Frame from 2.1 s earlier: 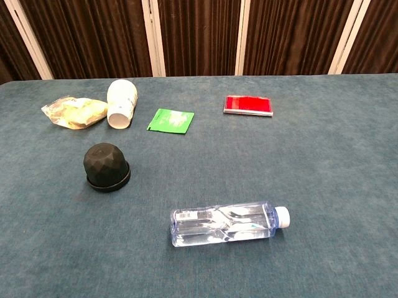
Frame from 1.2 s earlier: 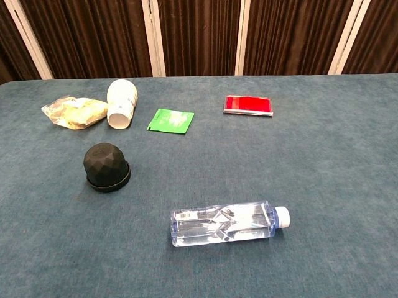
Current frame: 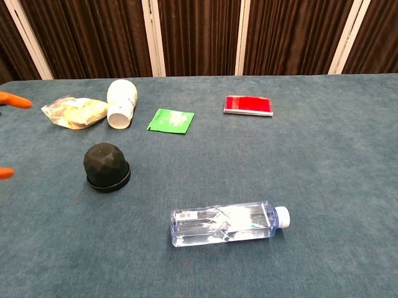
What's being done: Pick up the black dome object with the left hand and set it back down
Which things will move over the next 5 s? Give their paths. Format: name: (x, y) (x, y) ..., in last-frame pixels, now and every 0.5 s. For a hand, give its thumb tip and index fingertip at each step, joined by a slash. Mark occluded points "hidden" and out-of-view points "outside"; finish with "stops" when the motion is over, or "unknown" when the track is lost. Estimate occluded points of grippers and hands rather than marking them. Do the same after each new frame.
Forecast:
black faceted dome cup: (106, 165) (106, 165) (106, 165) (106, 165) (106, 166) (107, 169) (102, 168) (117, 137) (128, 77) (125, 44) (108, 87)
black round dice tray: (109, 174) (109, 174) (109, 174) (109, 174) (109, 176) (110, 179) (105, 178) (121, 148) (133, 91) (130, 61) (114, 100)
robot hand with orange fingertips: (12, 172)/(31, 105) (69, 187)/(78, 128) (96, 194)/(101, 138) (106, 198)/(108, 144) (109, 200)/(112, 147) (110, 201)/(115, 148) (106, 197)/(111, 147) (123, 168)/(122, 115) (137, 114)/(129, 54) (135, 84)/(126, 19) (116, 120)/(111, 68)

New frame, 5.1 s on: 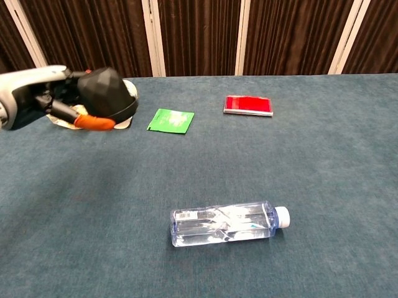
black faceted dome cup: (106, 93) hidden (64, 19) (64, 23) (52, 54) (88, 124) (100, 152) (108, 161) (113, 162) stops
black round dice tray: (111, 106) hidden (72, 37) (72, 41) (61, 70) (94, 135) (104, 161) (112, 171) (115, 173) stops
robot hand with orange fingertips: (114, 125)/(109, 74) outside (78, 59)/(65, 0) (79, 63)/(65, 0) (65, 91)/(53, 31) (96, 155)/(91, 106) (106, 180)/(103, 133) (110, 188)/(111, 142) (106, 182)/(112, 138) (103, 170)/(112, 128) (111, 170)/(120, 127)

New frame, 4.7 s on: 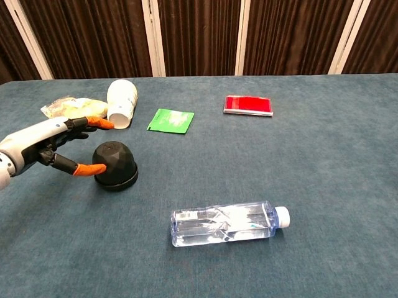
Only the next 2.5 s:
black faceted dome cup: (114, 163) (116, 164) (140, 150) (164, 157) (172, 164) (172, 164)
robot hand with orange fingertips: (105, 168)/(113, 126) (116, 171)/(125, 129) (140, 157)/(146, 115) (165, 164)/(171, 124) (174, 172)/(181, 123) (165, 135)/(172, 73)

